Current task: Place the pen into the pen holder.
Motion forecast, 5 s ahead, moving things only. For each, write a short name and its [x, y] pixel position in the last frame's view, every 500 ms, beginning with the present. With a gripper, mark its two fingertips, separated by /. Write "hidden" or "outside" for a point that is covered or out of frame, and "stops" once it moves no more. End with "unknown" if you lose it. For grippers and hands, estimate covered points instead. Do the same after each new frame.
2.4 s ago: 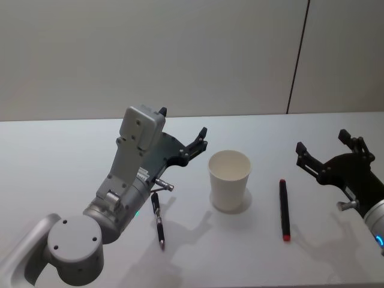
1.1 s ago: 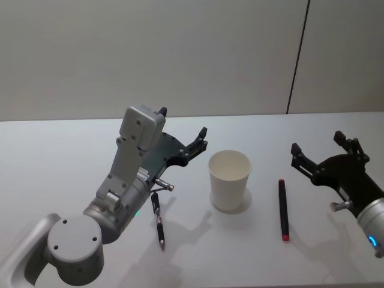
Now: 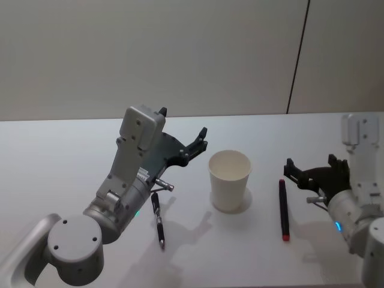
black marker with red ends: [284, 210] [284, 210] [284, 210] [284, 210] [284, 210] [284, 210] [281, 209] [281, 209] [280, 193] [278, 166] [272, 136]
robot's right gripper: [289, 162]/[328, 158] [284, 176]/[322, 173] [279, 189]/[317, 185] [273, 196]/[311, 192] [268, 199]/[305, 195] [267, 201]/[296, 197] [272, 200]/[284, 198] [275, 200]/[282, 199] [276, 187]/[282, 186] [273, 161]/[280, 160] [267, 132]/[274, 131]

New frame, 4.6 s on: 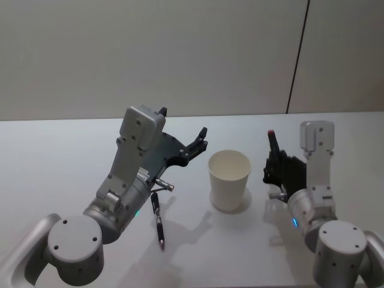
black marker with red ends: [278, 160] [270, 130] [255, 105] [241, 106] [235, 116] [229, 121] [224, 123] [220, 153] [222, 164] [228, 163] [224, 164]
robot's right gripper: [272, 155]/[279, 154] [265, 127]/[272, 125] [250, 106]/[257, 103] [235, 106]/[241, 102] [229, 115]/[235, 111] [222, 121]/[228, 117] [217, 123]/[222, 119] [213, 125]/[220, 119] [203, 129]/[224, 115] [198, 132]/[228, 112] [201, 126]/[232, 107]

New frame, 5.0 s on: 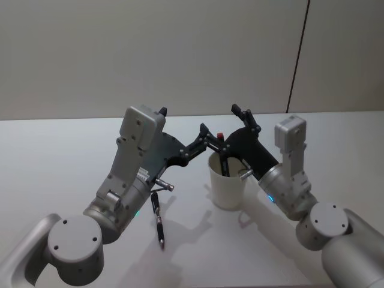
robot's left gripper: [163, 111]/[201, 131] [163, 111]/[201, 131] [163, 111]/[201, 131] [163, 111]/[201, 131] [163, 111]/[201, 131] [162, 113]/[201, 132] [155, 131]/[193, 144] [144, 157]/[182, 162] [142, 188]/[178, 190] [143, 210]/[179, 213] [140, 222]/[176, 227]
robot's right gripper: [201, 126]/[232, 107] [219, 110]/[252, 96] [247, 104]/[284, 95] [268, 116]/[306, 109] [285, 128]/[323, 123] [291, 133]/[329, 128] [293, 135]/[331, 130] stops

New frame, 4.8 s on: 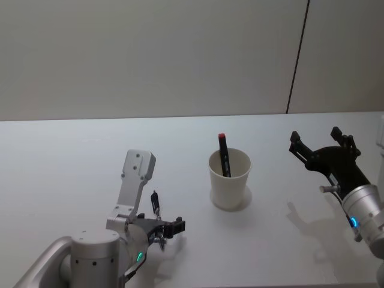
black and silver ballpoint pen: [158, 220] [158, 220] [158, 220] [159, 219] [160, 218] [158, 213] [152, 193] [147, 165] [153, 134] [180, 110] [210, 97]
robot's left gripper: [142, 218]/[178, 222] [142, 225]/[171, 230] [147, 230]/[162, 233] [148, 232]/[159, 234] [150, 231]/[156, 233] [150, 228]/[155, 229] [145, 210]/[150, 211] [136, 180]/[142, 182] [143, 153]/[149, 155] [166, 129]/[171, 132] [191, 116]/[197, 120]

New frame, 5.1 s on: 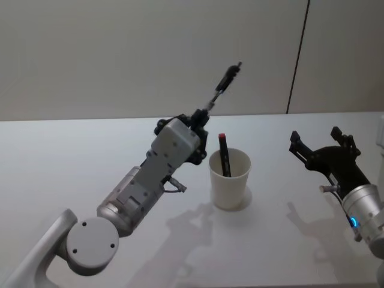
black and silver ballpoint pen: [217, 95] [245, 98] [269, 103] [281, 108] [284, 110] stops
robot's left gripper: [197, 114]/[202, 118] [223, 110]/[228, 115] [246, 113]/[250, 119] [255, 116]/[259, 122] [258, 117]/[261, 124] stops
robot's right gripper: [293, 135]/[332, 130] [293, 135]/[332, 130] [293, 135]/[332, 130] [288, 134]/[325, 127] [289, 133]/[326, 124] [298, 133]/[333, 122] [303, 132]/[334, 117] [307, 125]/[334, 109] [302, 113]/[328, 101] [292, 104]/[316, 96] [294, 97]/[306, 94]

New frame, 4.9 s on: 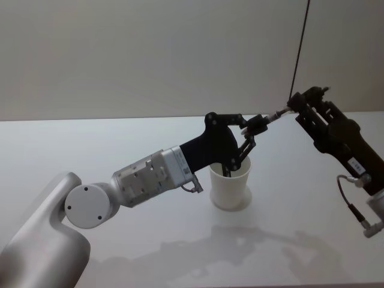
black and silver ballpoint pen: [285, 110] [285, 110] [285, 109] [285, 107] [296, 104] [309, 101] [313, 108] [310, 116] [300, 117] [288, 115] [275, 117]
robot's left gripper: [258, 117]/[262, 124] [258, 117]/[262, 124] [258, 112]/[265, 128] [253, 101]/[272, 138] [250, 97]/[273, 143] stops
robot's right gripper: [292, 98]/[308, 94] [300, 96]/[303, 95] [299, 94]/[303, 93] [300, 92]/[304, 91] [307, 89]/[311, 88] [323, 86]/[328, 85] [328, 94]/[333, 93] [319, 105]/[324, 104] [308, 107]/[313, 105] [293, 105]/[298, 103] [280, 108]/[285, 106]

